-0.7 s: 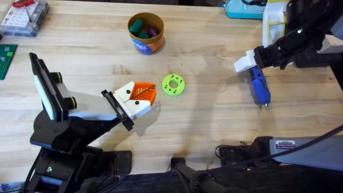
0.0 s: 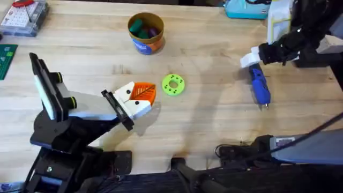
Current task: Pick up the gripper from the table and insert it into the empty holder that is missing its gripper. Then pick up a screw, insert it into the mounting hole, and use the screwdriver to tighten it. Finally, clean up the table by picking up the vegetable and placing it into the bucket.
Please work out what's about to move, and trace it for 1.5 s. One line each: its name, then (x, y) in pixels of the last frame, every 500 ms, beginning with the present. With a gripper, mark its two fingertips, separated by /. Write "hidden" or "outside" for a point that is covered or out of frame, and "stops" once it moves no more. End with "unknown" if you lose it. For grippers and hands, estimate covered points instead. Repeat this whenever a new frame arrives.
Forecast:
right gripper: (243, 66)/(266, 63) (243, 74)/(266, 75) (247, 70)/(262, 72) (247, 70)/(260, 72)

